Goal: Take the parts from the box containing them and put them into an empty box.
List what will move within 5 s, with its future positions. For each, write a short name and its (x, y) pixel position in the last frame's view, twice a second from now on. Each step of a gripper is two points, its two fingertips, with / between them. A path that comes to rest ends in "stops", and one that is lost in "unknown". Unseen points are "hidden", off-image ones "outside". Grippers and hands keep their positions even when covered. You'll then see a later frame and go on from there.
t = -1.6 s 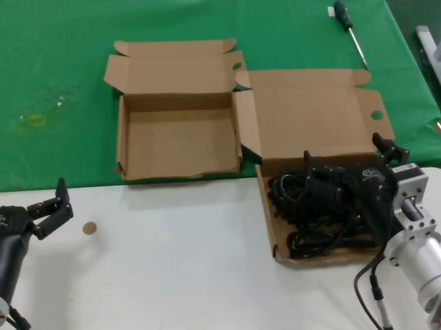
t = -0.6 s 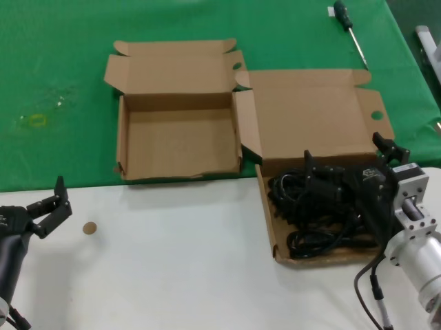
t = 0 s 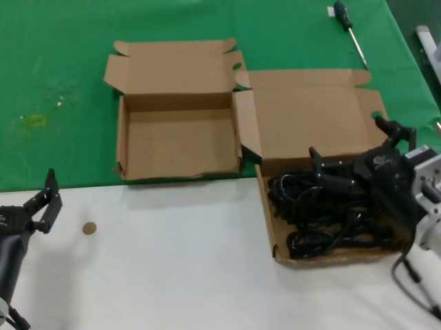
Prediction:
bundled black power cord: (325, 184) (325, 184) (325, 184) (325, 184) (325, 184) (326, 182) (331, 170) (300, 136) (231, 114) (187, 112) (176, 112)
robot's left gripper: outside/(53, 174) (10, 173)/(41, 171) (22, 171)/(31, 170) stops
robot's right gripper: (315, 152)/(378, 121) (327, 184)/(363, 120) (351, 216)/(356, 145) (343, 214)/(344, 148) (335, 205)/(335, 153) (330, 199)/(330, 169) (336, 185)/(336, 175) (311, 139)/(312, 129) (230, 120)/(231, 110) (183, 122)/(183, 112) (184, 120)/(183, 111)

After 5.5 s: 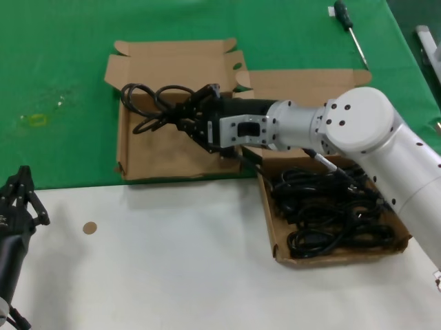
bundled black power cord: (174, 112) (175, 113) (173, 110) (176, 114) (173, 133) stops
robot's left gripper: (24, 171)/(29, 170) (24, 171)/(29, 170) (24, 171)/(29, 170) (24, 171)/(29, 170) (24, 171)/(29, 170) (23, 171)/(30, 170) (18, 172)/(35, 171) (6, 175)/(45, 172) outside/(58, 176) outside/(62, 179) outside/(62, 179)
robot's right gripper: (175, 121)/(175, 111) (175, 122)/(175, 113) (173, 120)/(173, 110) (179, 118)/(178, 108) (181, 121)/(180, 97) (185, 124)/(185, 79) (190, 137)/(203, 76) (202, 142)/(235, 83) (227, 144)/(275, 96) (262, 148)/(321, 115) (304, 155)/(369, 136)

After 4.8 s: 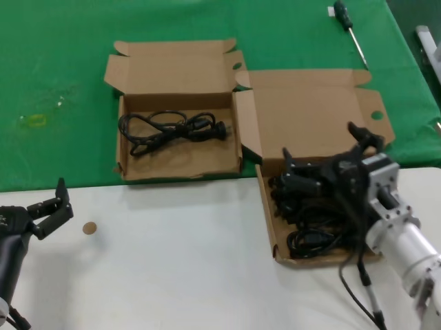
robot's right gripper: (288, 153)/(351, 128) (310, 156)/(376, 140) stops

